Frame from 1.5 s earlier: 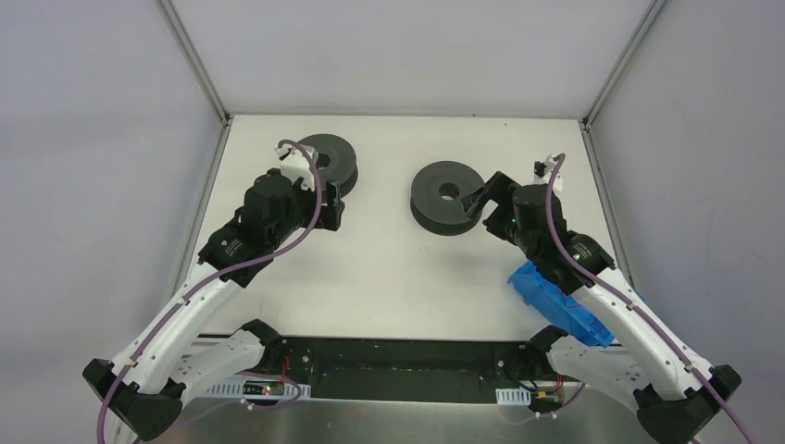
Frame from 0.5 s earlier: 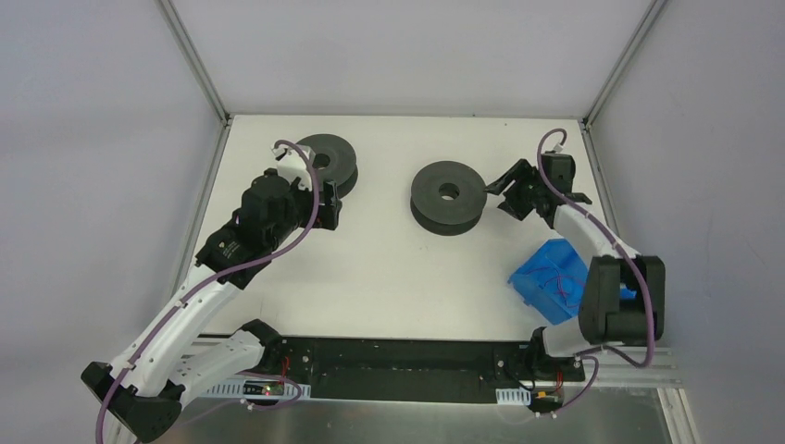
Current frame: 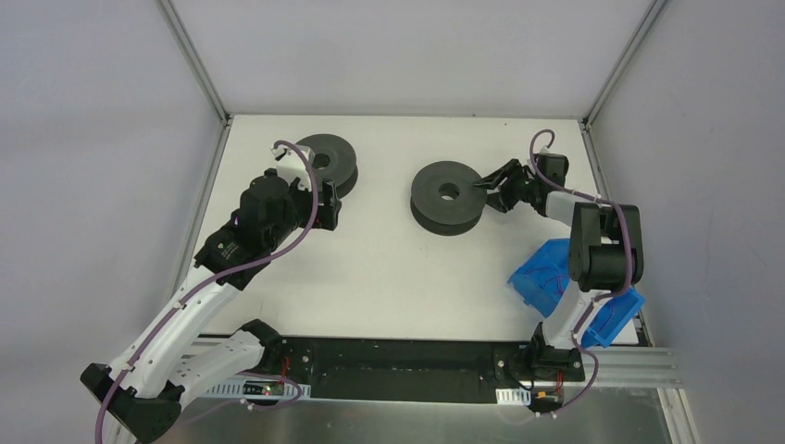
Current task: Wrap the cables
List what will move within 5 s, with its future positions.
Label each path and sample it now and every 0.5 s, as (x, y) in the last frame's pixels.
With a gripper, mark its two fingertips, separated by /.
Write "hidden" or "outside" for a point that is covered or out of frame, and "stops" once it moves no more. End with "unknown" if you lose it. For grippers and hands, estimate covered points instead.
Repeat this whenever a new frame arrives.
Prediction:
dark grey spool: (448, 197) (436, 205) (424, 213) (411, 221) (402, 226) (393, 232) (370, 234) (361, 234) (354, 233) stops
robot's left gripper: (305, 193)/(340, 201) (308, 192)/(341, 201) (329, 199)/(356, 211) (362, 214)/(382, 236) (375, 219)/(386, 233) (375, 226)/(376, 226) (353, 215)/(354, 216) (343, 217)/(344, 217) stops
robot's right gripper: (474, 184)/(480, 196) (476, 178)/(476, 178) (444, 194)/(444, 194) (422, 199)/(422, 199) (415, 199)/(415, 199) (411, 188)/(421, 202) (484, 188)/(497, 203) (549, 253)/(559, 268) (549, 276)/(558, 290) (557, 283)/(557, 283) (571, 255)/(571, 255)

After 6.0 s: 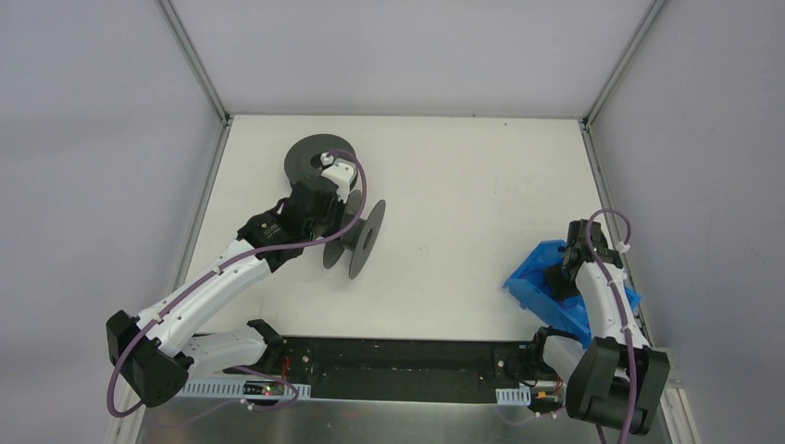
dark grey spool: (355, 233) (354, 234) (354, 234) (365, 222) (364, 218) (360, 217) stops
blue plastic bin: (572, 294) (572, 294) (572, 294) (572, 294) (572, 293) (572, 287) (572, 286) (572, 286) (574, 279) (577, 272) (577, 272)
thin blue cable: hidden hidden (564, 289) (564, 289) hidden hidden hidden (568, 282) (570, 274) (573, 267) (573, 267)
thin red cable: hidden hidden (562, 289) (562, 289) hidden hidden hidden (568, 282) (570, 274) (572, 266) (572, 266)
robot's left gripper: (340, 216)/(341, 216) (340, 216)/(341, 216) (341, 217)/(342, 218) (352, 201)/(353, 201) (345, 194)/(346, 194) (343, 196)/(344, 197) stops
robot's right gripper: (548, 286)/(551, 294) (565, 251)/(565, 251) (561, 252)/(566, 261) (544, 263)/(553, 279) (547, 269)/(556, 289) (544, 277)/(551, 290) (563, 257)/(563, 257) (562, 251)/(565, 258) (552, 257)/(558, 270) (560, 255)/(560, 255) (571, 242)/(571, 242)

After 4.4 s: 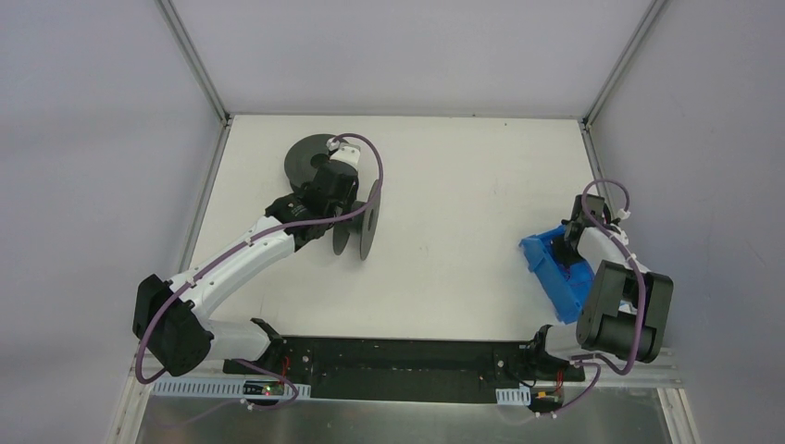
robot's left gripper: (340, 200)/(341, 200) (340, 200)/(341, 200) (340, 200)/(341, 200) (338, 202)/(339, 202) (340, 204)/(340, 205) (338, 204)/(338, 204) (329, 207)/(330, 207) stops
robot's right gripper: (558, 257)/(558, 257) (570, 240)/(570, 240) (584, 225)/(584, 225) (553, 197)/(553, 197) (560, 226)/(567, 239) (562, 250)/(568, 262) (574, 238)/(585, 246) (561, 244)/(573, 247) (566, 241)/(578, 241) (567, 246)/(571, 246) (575, 239)/(575, 239)

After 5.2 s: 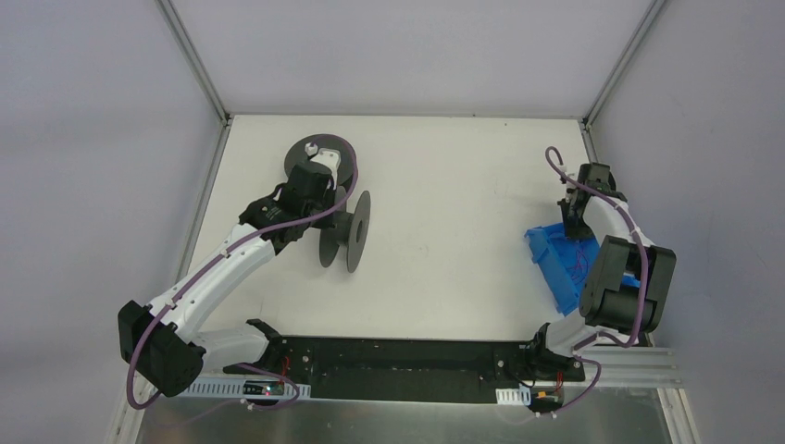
thin blue cable: (580, 259) (580, 258) (580, 257) (581, 245) (581, 210) (577, 187) (561, 149) (525, 166) (477, 215) (464, 228) (465, 228)
thin red cable: (581, 259) (581, 258) (581, 257) (583, 245) (587, 222) (588, 204) (579, 172) (551, 178) (511, 209) (501, 217) (503, 218)
robot's left gripper: (330, 211)/(330, 211) (328, 211)/(329, 211) (326, 209)/(326, 210) (324, 210)/(325, 210) (321, 212)/(322, 213) (324, 205)/(324, 205) (337, 207)/(338, 207) (337, 207)/(338, 207) (334, 209)/(338, 210) (338, 196)/(349, 198) (398, 193)/(408, 209)
robot's right gripper: (575, 240)/(579, 239) (572, 249)/(580, 248) (579, 252)/(579, 252) (592, 216)/(592, 216) (604, 165)/(604, 165) (632, 170)/(632, 170) (659, 62)/(659, 62) (563, 52)/(563, 52) (494, 157)/(494, 157) (495, 156)/(495, 156) (496, 151)/(496, 151)

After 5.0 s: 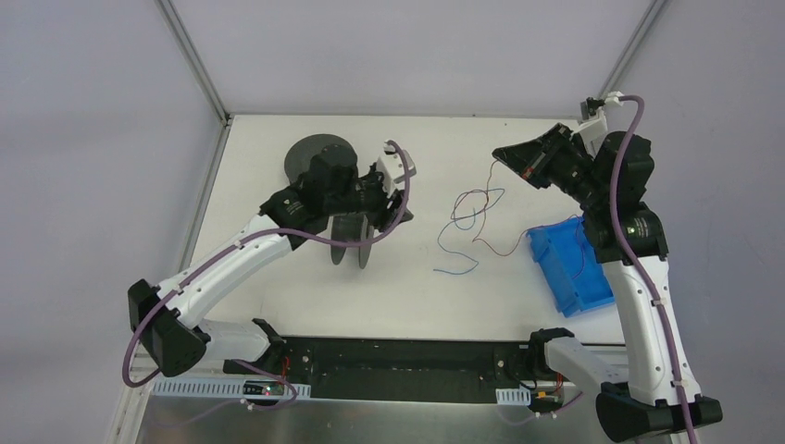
dark grey spool: (352, 227) (357, 215) (361, 201) (364, 189) (366, 177) (371, 161) (375, 145) (379, 127) (383, 113) stops
thin blue cable: (465, 228) (468, 230) (470, 233) (470, 234) (469, 232) (385, 224) (294, 216) (301, 217) (324, 220) (352, 227) (377, 231)
thin red cable: (503, 218) (505, 220) (506, 221) (507, 221) (507, 221) (534, 226) (564, 231) (584, 226) (596, 224) (581, 239) (572, 248)
robot's left gripper: (404, 196)/(413, 212) (447, 219)/(452, 236) (454, 235)/(458, 252) (448, 229)/(452, 247) (453, 229)/(458, 245) (415, 205)/(415, 205) (290, 172)/(291, 172) (290, 175)/(290, 175) (301, 183)/(302, 183) (332, 193)/(332, 193) (379, 193)/(380, 193)
robot's right gripper: (496, 151)/(496, 151) (501, 154)/(501, 154) (503, 153)/(503, 153) (505, 154)/(505, 154) (504, 154)/(504, 154) (573, 163)/(573, 163) (646, 162)/(646, 162) (699, 116)/(699, 116) (710, 136)/(710, 136) (613, 185)/(639, 201) (472, 202)/(486, 201)

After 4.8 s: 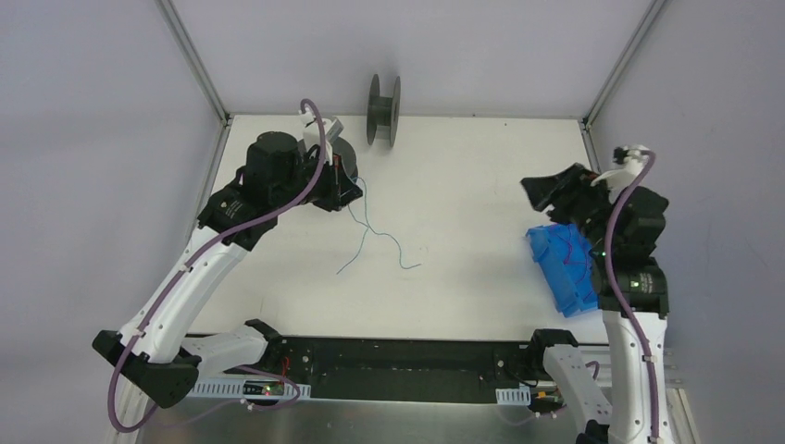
dark grey spool: (384, 110) (384, 110) (384, 109) (384, 109) (384, 109) (384, 109) (375, 136) (357, 175) (337, 227) (333, 235) (320, 231)
thin blue cable: (372, 232) (389, 229) (407, 226) (424, 221) (442, 215) (457, 211) (459, 222) (449, 237) (457, 254) stops
robot's left gripper: (363, 190)/(363, 190) (400, 198)/(400, 199) (405, 200)/(406, 200) (405, 198)/(407, 200) (366, 148)/(381, 153) (363, 108)/(377, 110) (367, 121)/(368, 121) (336, 157)/(337, 157) (320, 210)/(321, 210) (318, 216)/(318, 216) (303, 213)/(304, 213)
robot's right gripper: (524, 179)/(542, 186) (409, 221)/(423, 209) (408, 201)/(408, 201) (416, 206)/(416, 206) (454, 193)/(454, 193) (464, 201)/(464, 201) (455, 202)/(455, 202) (439, 227)/(439, 227) (471, 248)/(471, 248) (487, 245)/(498, 247) (438, 239)/(449, 238)

